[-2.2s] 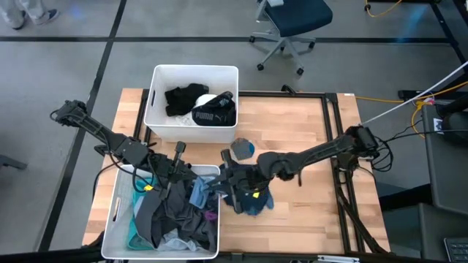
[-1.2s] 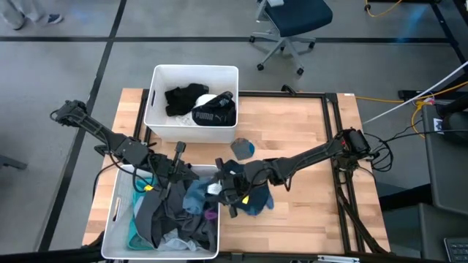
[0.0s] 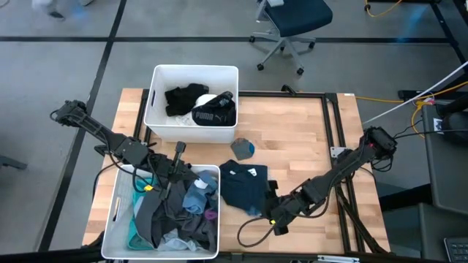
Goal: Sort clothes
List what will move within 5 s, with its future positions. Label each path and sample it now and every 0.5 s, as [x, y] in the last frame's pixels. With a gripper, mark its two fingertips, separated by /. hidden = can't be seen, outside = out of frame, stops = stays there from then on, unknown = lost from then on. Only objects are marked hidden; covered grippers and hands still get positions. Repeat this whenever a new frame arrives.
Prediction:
blue sock: [259, 203] [259, 203] [257, 198] [257, 195] [254, 196] [252, 195] [270, 170] [272, 166] [268, 169] [264, 171] [260, 174]
navy shorts: [244, 186] [244, 186] [242, 179] [241, 176] [244, 178] [244, 185] [271, 164] [280, 164] [284, 171] [285, 175] [286, 177]
robot's right gripper: [260, 215]/[258, 204] [259, 219]/[256, 209] [256, 204]/[254, 195] [255, 197]/[254, 196] [258, 192]/[257, 192] [257, 189]/[257, 189] [284, 155]/[284, 154] [277, 197]/[277, 197] [271, 179]/[272, 178] [253, 192]/[254, 181] [257, 184]/[258, 173]

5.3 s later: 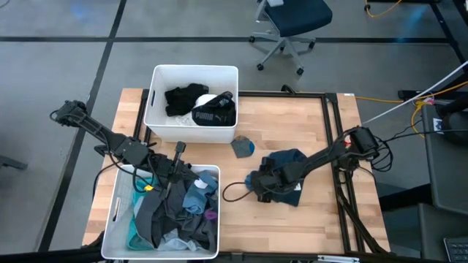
blue sock: [257, 176] [257, 176] [249, 178] [236, 180] [215, 174] [202, 193] [195, 200] stops
robot's right gripper: [257, 185]/[258, 174] [259, 181]/[259, 181] [251, 183]/[251, 183] [241, 177]/[241, 176] [223, 170]/[223, 169] [208, 196]/[208, 195] [201, 201]/[200, 194] [228, 191]/[227, 176] [261, 164]/[264, 152] [253, 156]/[257, 146] [248, 150]/[252, 141]

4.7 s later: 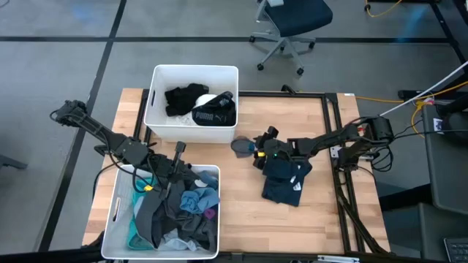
grey sock with teal patch: [243, 147] [242, 147] [241, 147] [242, 151] [228, 164] [214, 177] [202, 188] [197, 196] [193, 202] stops
robot's right gripper: [249, 150]/[254, 140] [248, 153]/[252, 143] [250, 150]/[250, 148] [250, 151]/[250, 151] [244, 154]/[245, 153] [230, 173]/[230, 172] [204, 196]/[204, 195] [200, 200]/[199, 197] [213, 199]/[209, 184] [259, 177]/[262, 163] [286, 181]/[291, 170]

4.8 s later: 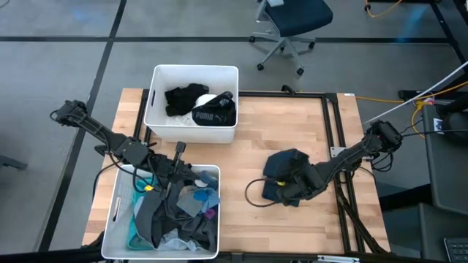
navy shorts: [286, 178] [286, 177] [286, 176] [283, 176] [267, 183] [244, 194] [211, 197] [184, 190] [185, 195] [186, 200] [180, 206]
robot's left gripper: [200, 178]/[200, 178] [200, 178]/[200, 178] [200, 178]/[200, 178] [200, 178]/[200, 178] [200, 177]/[200, 177] [196, 172]/[196, 172] [186, 154]/[186, 154] [183, 150]/[183, 150] [183, 150]/[183, 150] [180, 147]/[180, 147] [172, 144]/[172, 144]
robot's right gripper: [280, 177]/[285, 165] [284, 189]/[288, 178] [282, 190]/[285, 179] [280, 186]/[282, 181] [271, 190]/[271, 189] [248, 190]/[248, 190] [221, 192]/[221, 191] [188, 193]/[187, 190] [197, 200]/[194, 185] [238, 191]/[235, 175] [274, 175]/[274, 168]

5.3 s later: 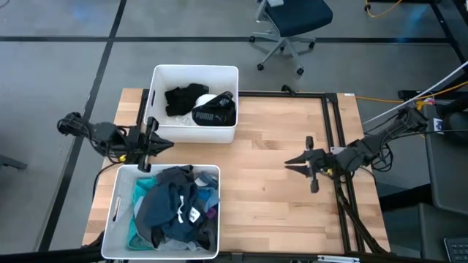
robot's right gripper: [284, 168]/[284, 164] [292, 158]/[292, 157] stops

